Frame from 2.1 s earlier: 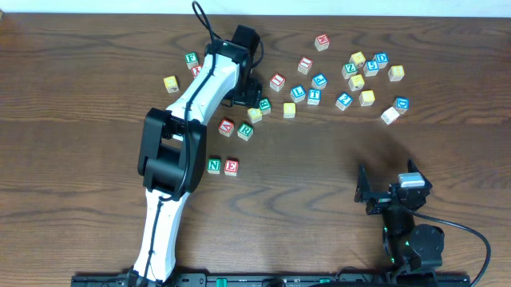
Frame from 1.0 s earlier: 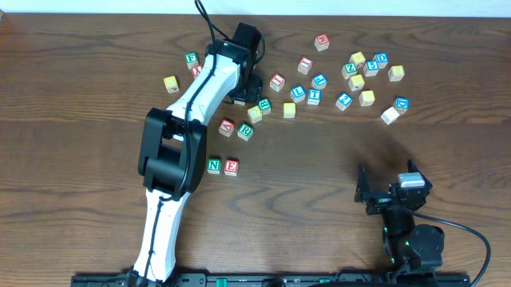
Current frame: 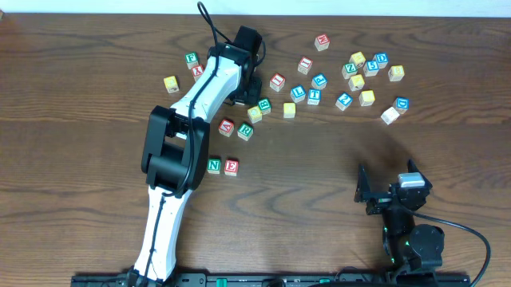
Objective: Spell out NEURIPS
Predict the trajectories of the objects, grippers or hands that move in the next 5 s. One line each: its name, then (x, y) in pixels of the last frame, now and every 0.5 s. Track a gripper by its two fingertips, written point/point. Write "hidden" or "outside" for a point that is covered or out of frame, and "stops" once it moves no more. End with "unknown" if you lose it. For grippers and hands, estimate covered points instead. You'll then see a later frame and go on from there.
left gripper: (230, 96)/(251, 99) (232, 96)/(248, 99) (233, 96)/(247, 99) (233, 96)/(247, 99) (230, 88)/(244, 90) (221, 82)/(236, 84) (213, 115)/(229, 117) (255, 173)/(270, 174) (254, 176)/(268, 176) (252, 177)/(267, 177) (244, 172)/(258, 172)

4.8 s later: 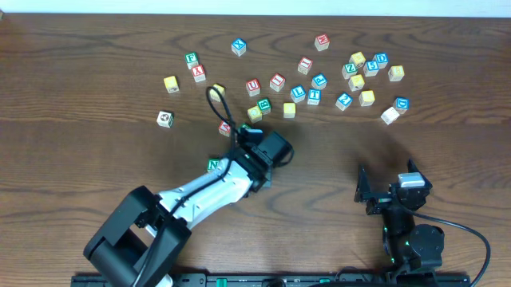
left gripper: (246, 173)/(260, 173) (241, 170)/(255, 170) (240, 172)/(255, 172) (240, 171)/(255, 171) (240, 171)/(255, 171) (240, 171)/(255, 171) (240, 170)/(254, 170) (238, 170)/(253, 170) (237, 169)/(252, 169) stops

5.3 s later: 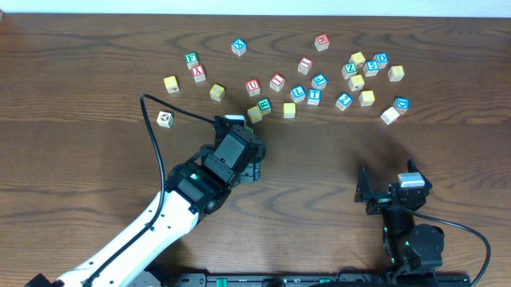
left gripper: (233, 168)/(250, 170) (230, 167)/(251, 169) (222, 159)/(244, 162) (217, 144)/(238, 148) (231, 128)/(251, 139) (235, 131)/(254, 142) (236, 127)/(255, 140) stops

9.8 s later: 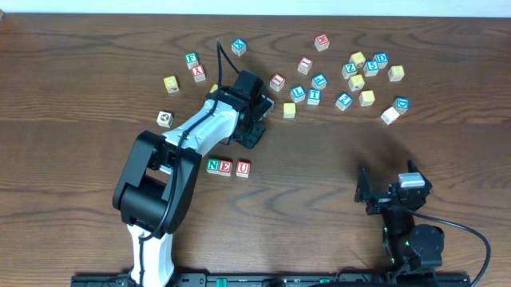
left gripper: (239, 129)/(252, 138) (239, 129)/(252, 137) (239, 128)/(252, 136) (239, 128)/(252, 136) (239, 128)/(252, 136) (239, 128)/(252, 136) (239, 128)/(252, 136) (238, 126)/(251, 135) (236, 123)/(249, 129) (232, 134)/(246, 137) (258, 163)/(271, 170)

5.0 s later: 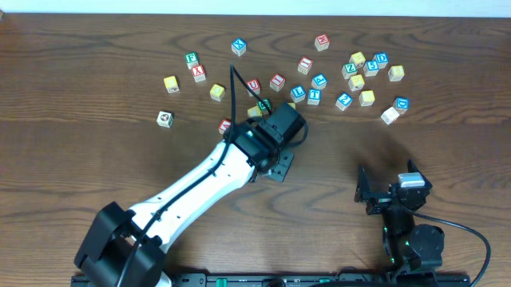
left gripper: (258, 163)/(271, 170) (252, 175)/(266, 181) (251, 178)/(265, 183) (251, 177)/(264, 182) (250, 176)/(263, 180) (249, 174)/(263, 179) (250, 174)/(263, 178) (251, 172)/(265, 176) stops

